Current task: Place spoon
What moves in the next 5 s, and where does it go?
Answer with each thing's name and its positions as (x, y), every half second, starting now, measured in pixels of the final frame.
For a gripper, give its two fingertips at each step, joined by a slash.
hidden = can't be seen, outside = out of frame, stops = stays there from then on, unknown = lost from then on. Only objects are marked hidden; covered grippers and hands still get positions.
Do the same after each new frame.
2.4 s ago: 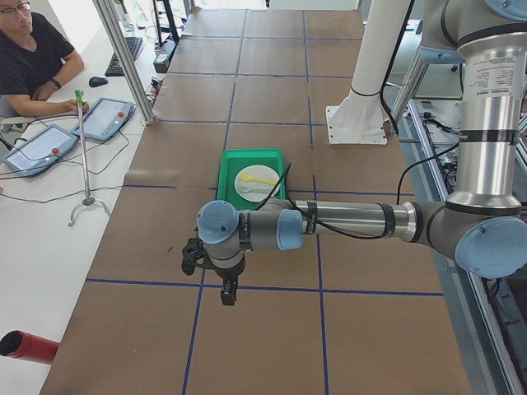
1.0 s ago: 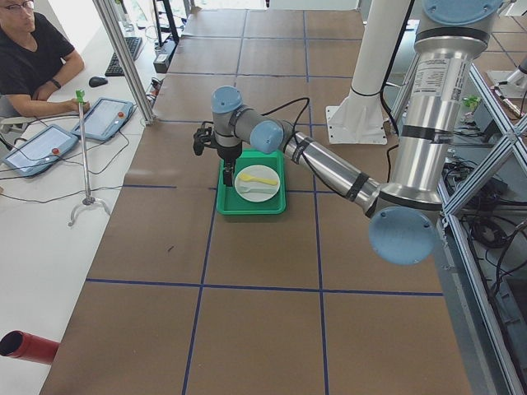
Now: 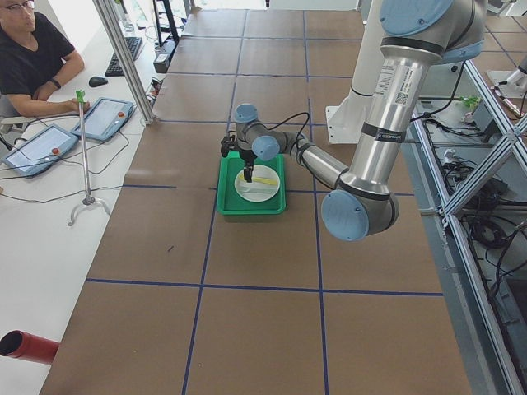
yellow plastic spoon: (258, 179) (258, 179) (258, 179) (258, 179) (258, 179) (258, 179) (258, 179) (255, 168) (252, 158) (251, 152) (254, 156)
black robot gripper: (249, 183)/(249, 179) (251, 183)/(251, 180) (253, 184)/(253, 180) (254, 184)/(254, 180) (255, 183)/(255, 179) (255, 183)/(255, 179) (256, 182)/(256, 178) (253, 171)/(253, 168) (251, 160)/(251, 157) (250, 154)/(250, 151) (252, 158)/(252, 155)

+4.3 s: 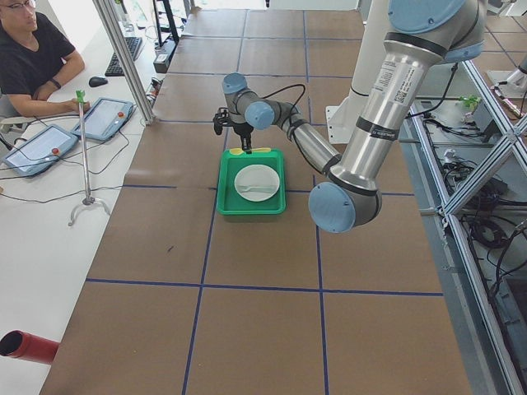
yellow plastic spoon: (249, 151) (253, 155) (257, 159) stops
black robot gripper: (249, 153)/(249, 150) (251, 157)/(251, 154) (254, 161)/(254, 158) (255, 163)/(255, 159) (253, 161)/(253, 157) (246, 153)/(246, 149) (236, 151)/(236, 148) (216, 162)/(217, 159) (212, 197)/(213, 192) (222, 251)/(223, 247) (231, 299)/(232, 295)

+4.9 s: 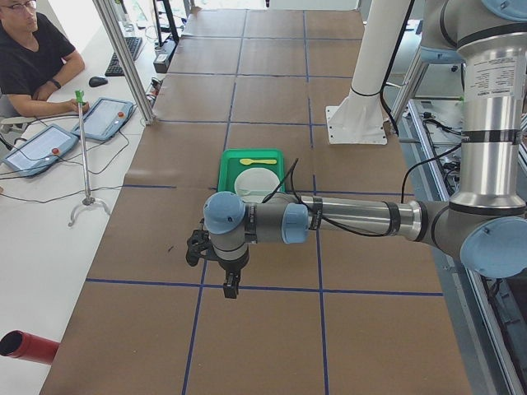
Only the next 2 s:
black robot gripper: (231, 298)/(231, 294) (235, 307)/(236, 302) (239, 315)/(240, 310) stops

